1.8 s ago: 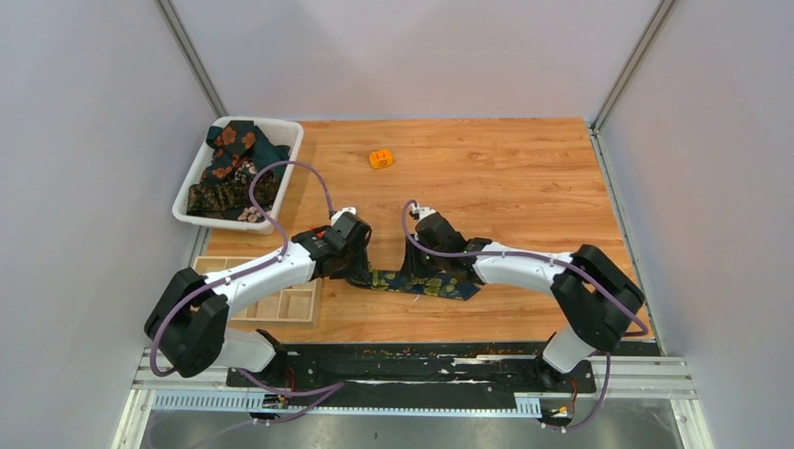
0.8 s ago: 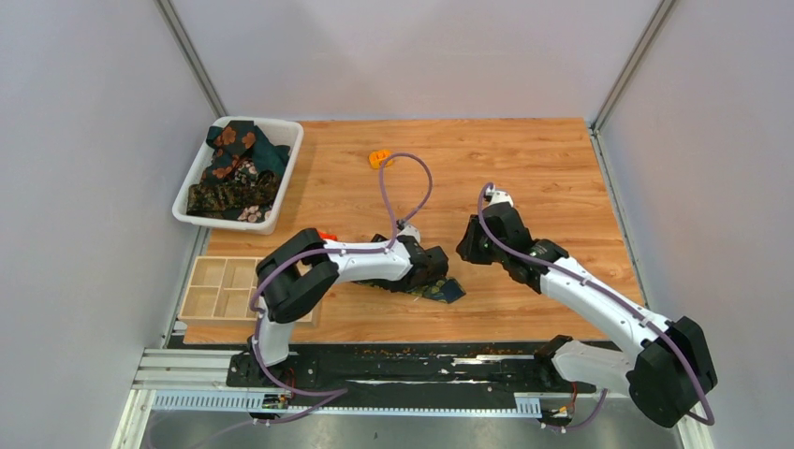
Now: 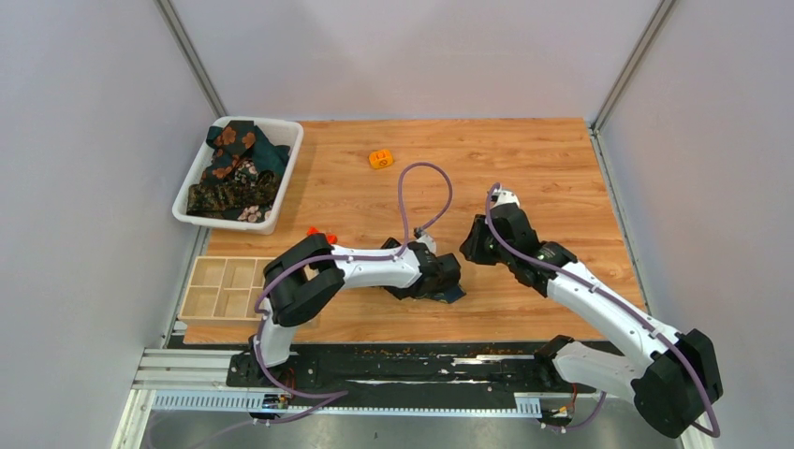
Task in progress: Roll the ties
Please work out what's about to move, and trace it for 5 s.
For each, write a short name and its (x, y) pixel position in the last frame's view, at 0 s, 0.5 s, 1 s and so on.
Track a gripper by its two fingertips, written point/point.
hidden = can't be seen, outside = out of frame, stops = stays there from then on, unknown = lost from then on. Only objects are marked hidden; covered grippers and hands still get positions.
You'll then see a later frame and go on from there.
dark blue floral tie: (412, 284) (411, 283) (411, 282) (411, 282) (412, 282) (412, 283) (411, 283) (394, 278) (399, 279) (403, 281) (405, 281)
robot's left gripper: (364, 267)/(383, 282) (379, 269)/(401, 282) (373, 257)/(399, 270) (338, 252)/(372, 258) (350, 260)/(378, 264) (361, 269)/(386, 271) (367, 270)/(384, 272) (354, 261)/(371, 267) (361, 261)/(380, 271) (371, 264)/(393, 276) (376, 262)/(401, 273)
robot's right gripper: (462, 248)/(467, 249) (464, 247)/(469, 247) (450, 252)/(455, 252) (412, 261)/(417, 261) (400, 262)/(404, 262) (398, 262)/(402, 262) (395, 265)/(407, 264) (410, 256)/(432, 257) (446, 245)/(474, 249) (452, 245)/(483, 250) (450, 251)/(480, 257)

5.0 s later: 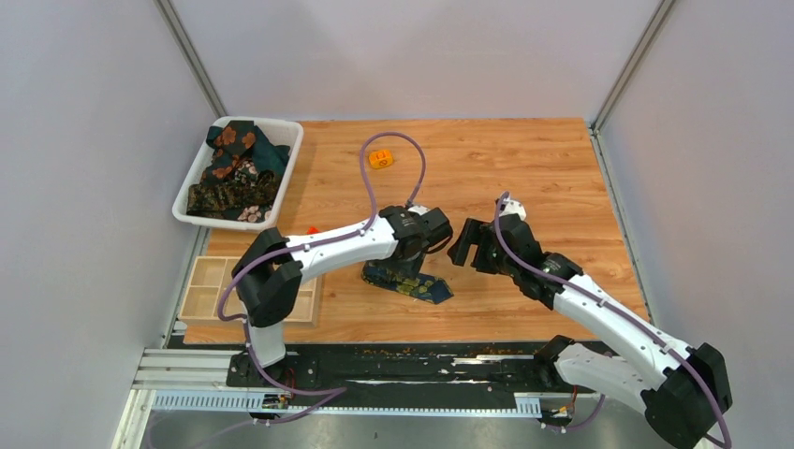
dark blue floral tie: (406, 282) (405, 280) (405, 279) (404, 280) (405, 280) (408, 279) (410, 279) (412, 281) (412, 282) (385, 268) (383, 266)
robot's left gripper: (376, 262)/(402, 273) (377, 262)/(403, 270) (334, 241)/(362, 244) (299, 253)/(327, 254) (303, 251)/(331, 253) (324, 251)/(355, 255) (351, 259)/(378, 263) (370, 270)/(394, 273) (378, 271)/(395, 273) (354, 254)/(373, 260) (359, 253)/(379, 262)
robot's right gripper: (450, 252)/(480, 258) (440, 254)/(467, 259) (407, 260)/(425, 261) (358, 262)/(366, 261) (372, 267)/(378, 266) (387, 266)/(394, 266) (395, 271)/(401, 271) (402, 275)/(408, 276) (406, 274)/(414, 274) (420, 260)/(429, 261) (431, 259)/(440, 260)

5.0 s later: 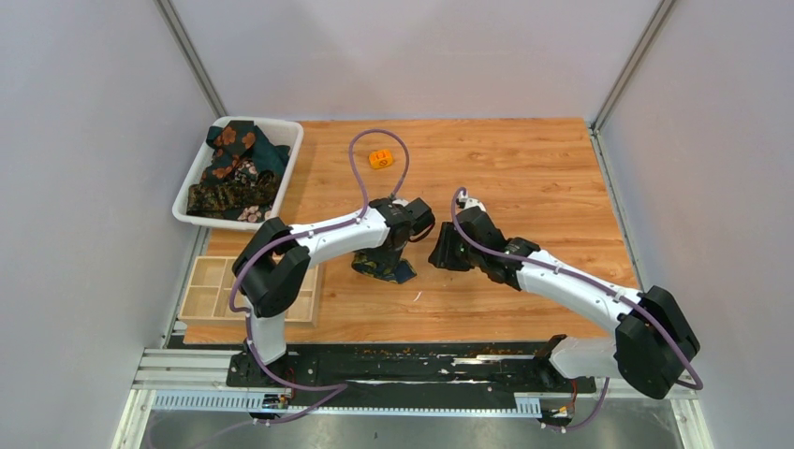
dark blue floral tie: (383, 265) (392, 267) (393, 267) (398, 268) (393, 266) (388, 265) (388, 265) (392, 265) (404, 268) stops
robot's left gripper: (359, 253)/(380, 262) (370, 253)/(395, 264) (382, 254)/(408, 264) (402, 258)/(426, 267) (403, 260)/(421, 263) (397, 250)/(415, 253) (335, 232)/(355, 233) (349, 250)/(367, 251) (365, 255)/(383, 258) (378, 250)/(397, 254) (363, 241)/(388, 246)
robot's right gripper: (431, 258)/(441, 259) (433, 260)/(443, 261) (438, 262)/(447, 263) (441, 260)/(450, 261) (431, 263)/(441, 264) (425, 263)/(434, 265) (417, 265)/(429, 266) (406, 262)/(427, 265) (408, 269)/(428, 272) (423, 260)/(444, 265) (423, 266)/(443, 273)

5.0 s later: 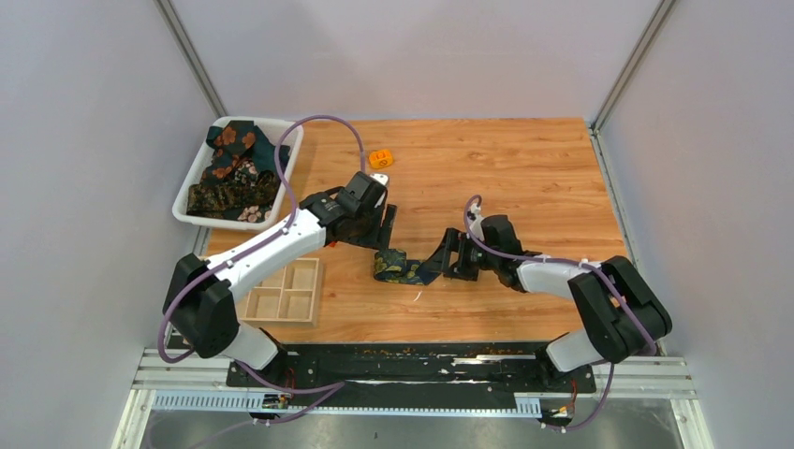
dark blue floral tie: (403, 268) (401, 268) (402, 268) (401, 269) (400, 267) (397, 263) (392, 262) (390, 261) (389, 260) (366, 257) (333, 256)
robot's left gripper: (362, 240)/(388, 246) (366, 255)/(390, 261) (382, 255)/(403, 259) (386, 255)/(406, 258) (372, 254)/(400, 259) (359, 258)/(388, 262) (375, 252)/(401, 256) (372, 255)/(397, 258) (377, 256)/(391, 260) (347, 252)/(362, 258) (317, 250)/(332, 255)
robot's right gripper: (422, 266)/(443, 273) (416, 265)/(434, 271) (410, 261)/(426, 268) (406, 263)/(418, 268) (407, 264)/(414, 267) (408, 267)/(413, 269) (408, 267)/(412, 269) (408, 267)/(411, 269) (408, 267)/(412, 269) (419, 263)/(423, 264) (423, 263)/(427, 264)

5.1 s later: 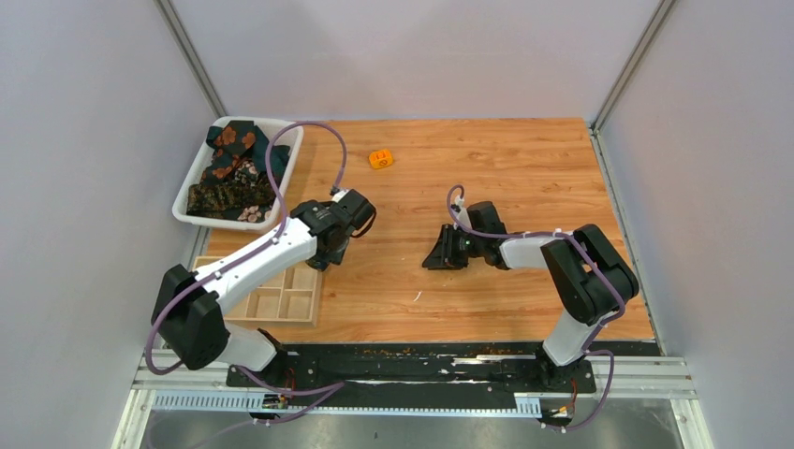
dark blue floral tie: (325, 256) (309, 263) (300, 270) stops
robot's left gripper: (311, 251)/(327, 256) (291, 258)/(308, 261) (289, 269)/(305, 272) (290, 281)/(308, 282) (280, 283)/(311, 283) (280, 268)/(312, 265) (286, 274)/(312, 271) (277, 258)/(314, 253) (254, 245)/(294, 241) (252, 251)/(291, 247) unknown
robot's right gripper: (424, 263)/(428, 264) (424, 263)/(428, 264) (424, 263)/(428, 264) (425, 264)/(429, 266) (425, 265)/(429, 266) (426, 266)/(430, 267) (427, 267)/(431, 268) (425, 258)/(431, 259) (425, 221)/(441, 208) (451, 224)/(474, 204) unknown

